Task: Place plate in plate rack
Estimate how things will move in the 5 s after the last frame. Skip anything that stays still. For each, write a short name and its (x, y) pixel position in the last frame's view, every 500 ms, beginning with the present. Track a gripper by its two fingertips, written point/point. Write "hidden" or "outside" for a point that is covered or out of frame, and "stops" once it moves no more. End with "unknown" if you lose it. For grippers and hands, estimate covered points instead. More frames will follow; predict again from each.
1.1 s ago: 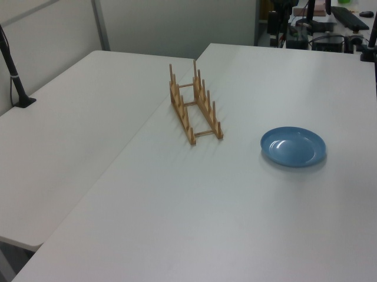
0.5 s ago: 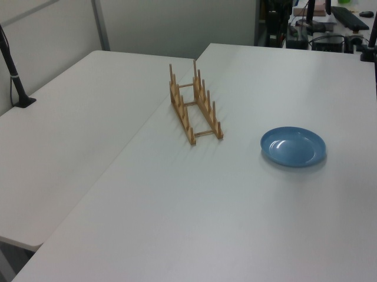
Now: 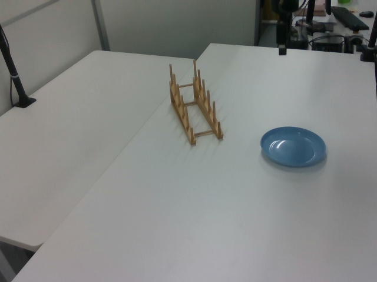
blue plate: (293, 146) (293, 146) (291, 146) (287, 144) (259, 104) (221, 64) (200, 51) (193, 57) (190, 71) (189, 81) (191, 85)
gripper: (287, 42)/(283, 55) (285, 88)/(288, 101) (284, 121)/(286, 130) (284, 128)/(284, 129) (262, 83)/(262, 84) (235, 44)/(234, 44) (219, 29)/(218, 30) (213, 38)/(212, 39) (208, 50)/(207, 51) (208, 55)/(205, 59) (211, 43)/(197, 62)

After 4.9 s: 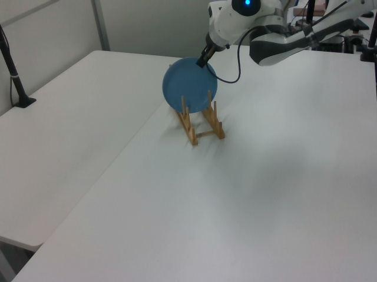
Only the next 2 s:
gripper: (211, 46)/(199, 63) (218, 40)/(201, 54) (242, 37)/(224, 49) (276, 30)/(264, 41) (285, 31)/(273, 42)

